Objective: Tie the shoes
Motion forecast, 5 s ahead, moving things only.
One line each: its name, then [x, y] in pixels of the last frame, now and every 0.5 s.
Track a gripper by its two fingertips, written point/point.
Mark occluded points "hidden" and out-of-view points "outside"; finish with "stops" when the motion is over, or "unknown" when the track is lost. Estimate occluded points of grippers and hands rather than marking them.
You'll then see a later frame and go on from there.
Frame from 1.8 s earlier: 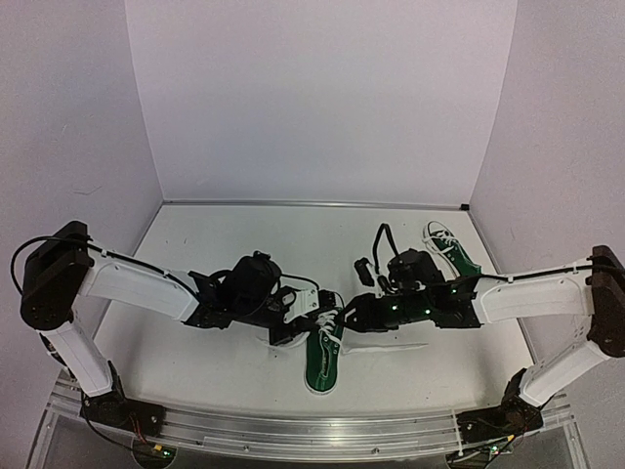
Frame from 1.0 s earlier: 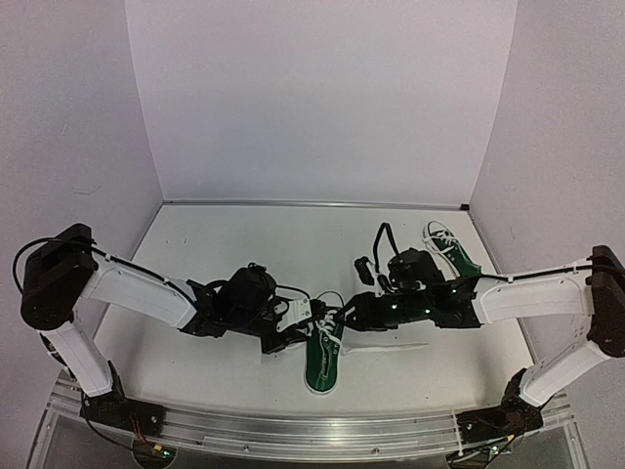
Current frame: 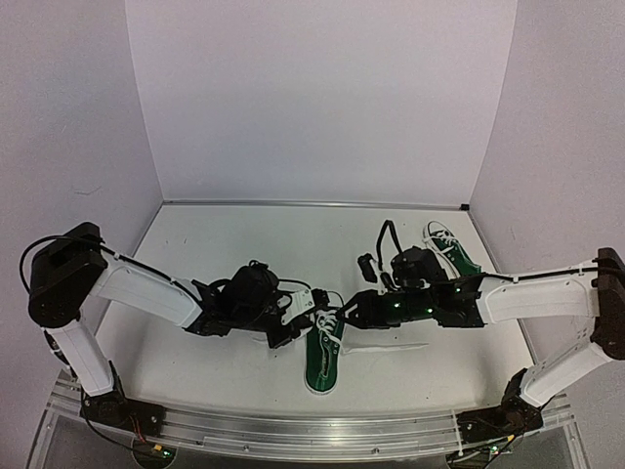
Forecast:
left gripper: [314, 322]/[312, 326] [315, 317]/[313, 320] [315, 315]/[313, 318] [317, 315]/[315, 319] [317, 313]/[315, 326] [318, 314]/[318, 329] [324, 316]/[325, 326] [327, 320]/[326, 323] stops
right gripper: [335, 314]/[336, 318] [327, 314]/[328, 318] [315, 312]/[316, 316] [310, 311]/[312, 315] [315, 310]/[316, 314] [320, 308]/[321, 312] [321, 308]/[322, 312] [323, 308]/[324, 312] [380, 327]/[383, 331] [393, 347]/[399, 351] [387, 341]/[400, 347]

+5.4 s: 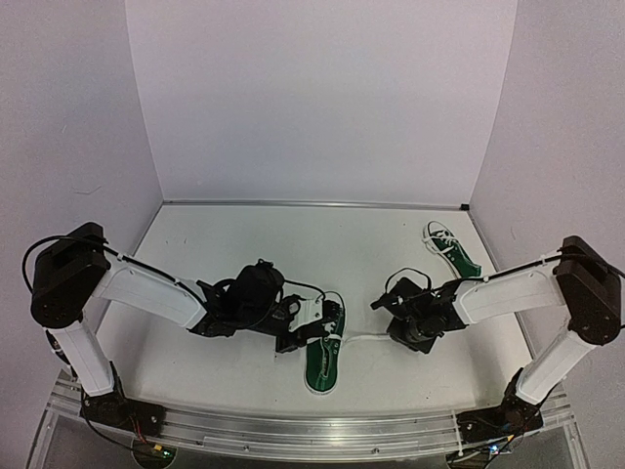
white shoelace: [342, 330] [342, 330] [342, 330] [340, 329] [340, 328] [339, 327] [338, 326] [335, 321] [326, 307] [313, 319] [309, 324]
left gripper: [330, 332]/[328, 336] [328, 341]/[326, 345] [328, 343]/[326, 347] [328, 344]/[326, 348] [328, 344]/[326, 348] [329, 344]/[327, 348] [329, 344]/[327, 348] [329, 346]/[327, 350] [328, 353]/[326, 357] [327, 358]/[325, 362] [327, 361]/[325, 364]
right gripper: [388, 332]/[393, 338] [390, 330]/[394, 335] [388, 332]/[392, 335] [384, 328]/[388, 331] [377, 323]/[387, 327] [373, 318]/[384, 323] [372, 316]/[379, 320] [358, 299]/[363, 302] [320, 245]/[323, 250] [260, 277]/[264, 281] [241, 292]/[245, 297]

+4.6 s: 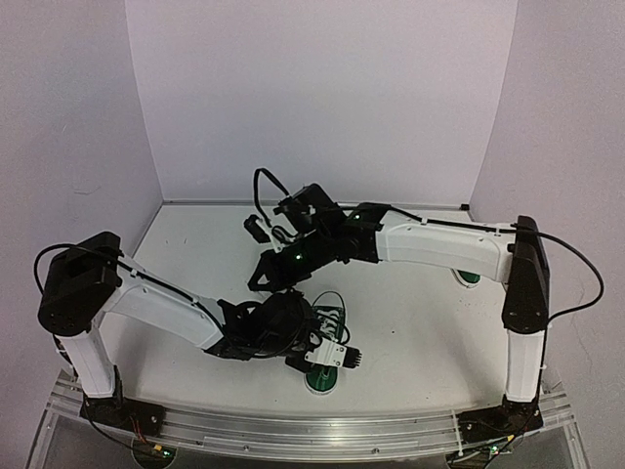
left gripper: [327, 359]/[325, 362] [327, 361]/[325, 365] [327, 362]/[325, 366] [327, 362]/[325, 366] [327, 362]/[325, 366] [328, 358]/[326, 362] [329, 328]/[328, 331] [327, 311]/[326, 314] stops
right gripper: [248, 285]/[252, 290] [241, 295]/[244, 300] [236, 300]/[248, 304] [226, 277]/[257, 280] [204, 237]/[232, 245] [258, 209]/[269, 216] [326, 241]/[328, 246] [352, 278]/[353, 283] [307, 341]/[312, 344] [281, 375]/[289, 377] [273, 379]/[282, 379]

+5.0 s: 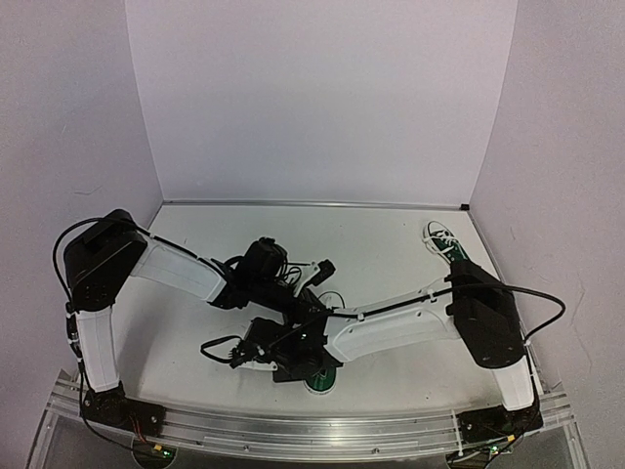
white shoelace: [307, 333] [307, 333] [307, 333] [309, 332] [314, 331] [319, 330] stops
right gripper: [273, 379]/[282, 379] [271, 378]/[276, 379] [269, 376]/[273, 378] [269, 366]/[272, 369] [296, 351]/[299, 354] [323, 335]/[326, 339] [336, 326]/[339, 330] [350, 316]/[352, 321] [350, 312]/[352, 318] [340, 313]/[342, 318] [339, 311]/[340, 315]

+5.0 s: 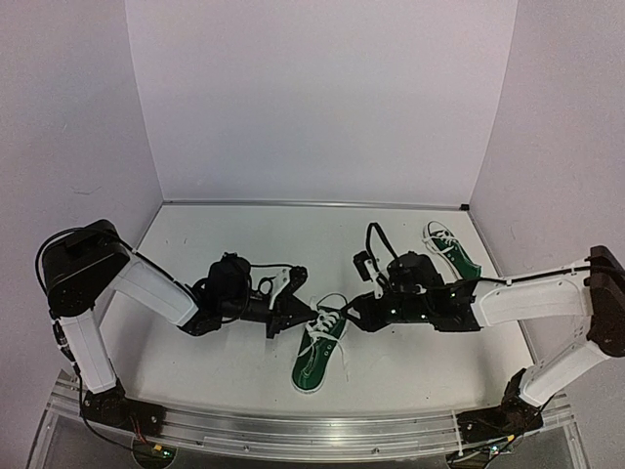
left gripper: [319, 314]/[318, 317] [320, 310]/[319, 313] [318, 308]/[317, 311] [305, 313]/[306, 321] [293, 318]/[295, 332] [285, 336]/[286, 351] [293, 343]/[292, 357] [293, 343]/[292, 349] [283, 328]/[280, 333] [277, 319]/[282, 327] [283, 339]/[288, 349]
right gripper: [340, 310]/[341, 314] [326, 325]/[328, 329] [323, 324]/[325, 328] [324, 324]/[326, 328] [324, 324]/[326, 327] [319, 336]/[321, 340] [309, 355]/[312, 359] [314, 357]/[316, 362] [327, 350]/[330, 355] [338, 342]/[340, 347] [340, 323]/[342, 328]

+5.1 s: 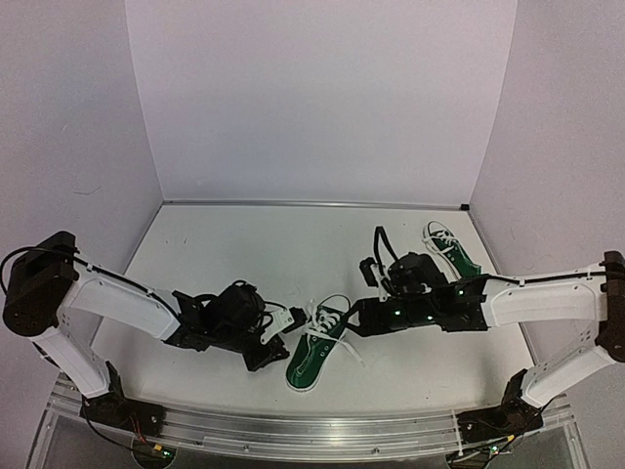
left gripper: [285, 344]/[290, 355] [291, 348]/[295, 360] [292, 348]/[297, 360] [289, 333]/[295, 343] [308, 310]/[310, 316] [322, 303]/[322, 307] [319, 311]/[319, 315] [312, 323]/[313, 327] [313, 327]/[313, 331] [313, 325]/[313, 329] [312, 315]/[312, 318]
right gripper: [340, 319]/[342, 323] [342, 334]/[345, 339] [348, 345]/[351, 350] [362, 347]/[365, 353] [366, 355]/[369, 360] [351, 333]/[354, 339] [332, 311]/[335, 316] [317, 309]/[322, 313] [312, 320]/[317, 323] [319, 323]/[324, 326] [326, 320]/[329, 324]

